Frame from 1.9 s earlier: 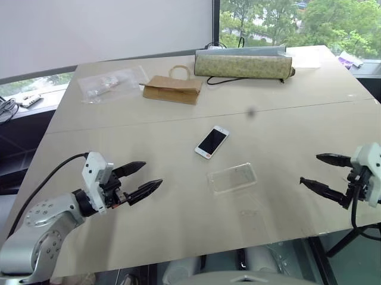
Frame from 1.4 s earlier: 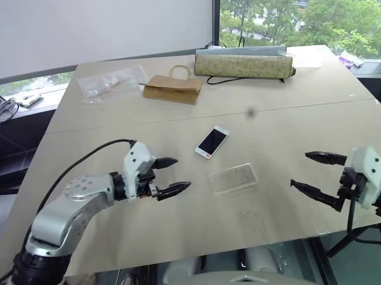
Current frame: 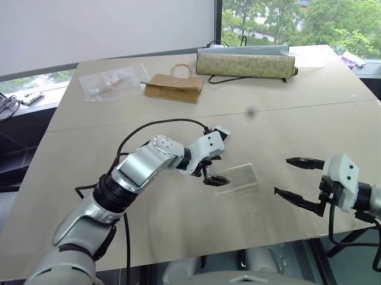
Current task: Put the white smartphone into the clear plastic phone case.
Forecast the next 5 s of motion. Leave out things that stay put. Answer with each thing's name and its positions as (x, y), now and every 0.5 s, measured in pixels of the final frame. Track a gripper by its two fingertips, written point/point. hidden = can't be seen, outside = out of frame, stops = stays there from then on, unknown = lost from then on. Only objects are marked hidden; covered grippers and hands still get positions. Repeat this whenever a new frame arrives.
clear plastic phone case: (234, 178) (234, 178) (232, 178) (234, 180) (237, 185) (237, 176) (236, 163) (228, 159) (229, 159) (232, 159) (227, 158)
left gripper: (221, 159)/(230, 182) (226, 159)/(230, 178) (228, 161)/(232, 180) (232, 175)/(235, 194) (235, 191)/(235, 197) (235, 184)/(235, 187) (235, 170)/(235, 173) (227, 160)/(226, 170) (211, 143)/(216, 162) (187, 137)/(201, 153) (182, 140)/(196, 155)
right gripper: (286, 160)/(274, 190) (285, 158)/(273, 186) (286, 160)/(273, 189) (286, 164)/(274, 193) (285, 166)/(273, 196) (285, 165)/(273, 195) (285, 164)/(274, 194) (286, 165)/(274, 194) (286, 151)/(272, 176) (274, 141)/(260, 165) (264, 117)/(250, 143)

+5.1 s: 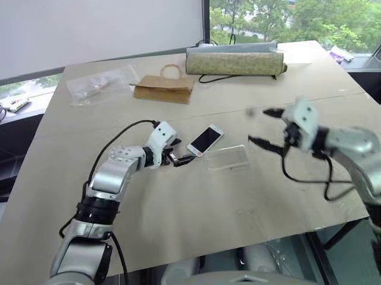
white smartphone: (205, 141) (199, 141) (196, 140) (199, 136) (201, 131) (205, 131) (229, 140) (226, 139) (222, 136) (213, 128) (214, 126)
clear plastic phone case: (226, 158) (222, 158) (221, 157) (223, 157) (221, 157) (223, 157) (230, 168) (229, 168) (228, 167) (223, 167) (224, 167)
left gripper: (182, 141)/(196, 156) (170, 151)/(187, 168) (150, 152)/(171, 164) (169, 145)/(190, 152) (161, 119)/(184, 122) (179, 122)/(196, 128) (186, 119)/(206, 125) (177, 135)/(196, 146) (171, 142)/(191, 155) stops
right gripper: (263, 112)/(248, 138) (225, 115)/(222, 139) (210, 118)/(206, 140) (215, 117)/(211, 138) (222, 115)/(218, 137) (233, 103)/(229, 126) (233, 115)/(231, 138) (225, 121)/(229, 144) (220, 122)/(224, 145) (217, 119)/(211, 138) (220, 118)/(213, 132)

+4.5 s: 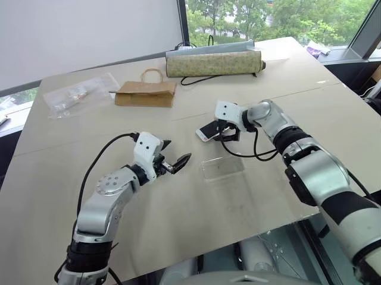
white smartphone: (213, 128) (214, 126) (214, 124) (206, 128) (203, 128) (204, 128) (204, 128) (207, 128) (228, 147) (241, 163) (242, 165)
clear plastic phone case: (223, 167) (224, 167) (225, 167) (224, 168) (224, 168) (225, 168) (226, 168) (228, 168) (231, 169) (235, 170) (237, 169)
left gripper: (171, 141)/(192, 153) (170, 141)/(191, 153) (169, 141)/(190, 152) (169, 141)/(190, 151) (168, 140)/(189, 152) (171, 147)/(188, 162) (166, 149)/(183, 169) (158, 151)/(177, 172) (183, 158)/(197, 180) (200, 162)/(211, 185) (202, 162)/(213, 186)
right gripper: (217, 119)/(211, 138) (220, 118)/(213, 132) (224, 117)/(214, 125) (225, 127)/(214, 139) (219, 126)/(210, 142) (211, 122)/(204, 136) (210, 122)/(205, 138) (216, 122)/(210, 137) (236, 138)/(235, 158) (247, 152)/(250, 173) (246, 153)/(253, 173)

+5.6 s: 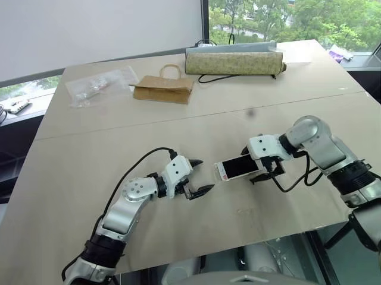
white smartphone: (240, 166) (240, 168) (240, 168) (240, 168) (239, 168) (239, 168) (239, 168) (241, 169) (244, 169) (240, 169) (232, 171)
left gripper: (204, 162)/(215, 185) (203, 162)/(215, 185) (204, 163)/(214, 184) (208, 168)/(213, 180) (212, 173)/(213, 177) (212, 174)/(212, 176) (211, 174)/(211, 176) (212, 174)/(212, 176) (216, 173)/(216, 174) (222, 169)/(222, 170) (216, 168)/(217, 170)
right gripper: (241, 154)/(250, 180) (235, 156)/(239, 172) (229, 156)/(229, 164) (226, 160)/(226, 165) (222, 164)/(223, 167) (221, 165)/(222, 167) (222, 169)/(222, 172) (236, 168)/(236, 171) (261, 159)/(262, 162) (261, 164)/(261, 166) (253, 168)/(253, 171)

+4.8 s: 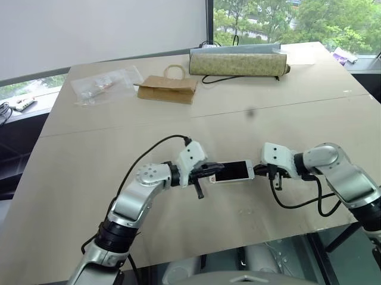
left gripper: (224, 165)/(224, 167) (205, 173)/(205, 175) (204, 174)/(204, 176) (208, 174)/(208, 176) (209, 176)/(209, 177) (212, 176)/(212, 177) (218, 174)/(218, 176) (225, 172)/(225, 174) (228, 172)/(228, 175) stops
right gripper: (253, 169)/(253, 171) (253, 168)/(253, 171) (254, 168)/(254, 170) (255, 165)/(255, 167) (258, 159)/(258, 161) (258, 158)/(258, 160) (254, 163)/(254, 165) (250, 167)/(250, 170) (248, 172)/(248, 175) (241, 173)/(242, 175) (238, 161)/(239, 163)

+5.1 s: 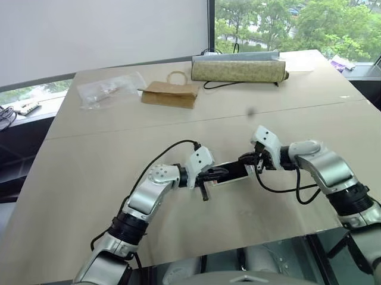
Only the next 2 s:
left gripper: (229, 171)/(229, 173) (228, 172)/(228, 174) (227, 171)/(228, 173) (218, 164)/(223, 170) (183, 158)/(198, 179)
right gripper: (238, 158)/(239, 160) (242, 163)/(242, 165) (245, 170)/(246, 172) (254, 166)/(250, 172) (296, 168)/(280, 189)

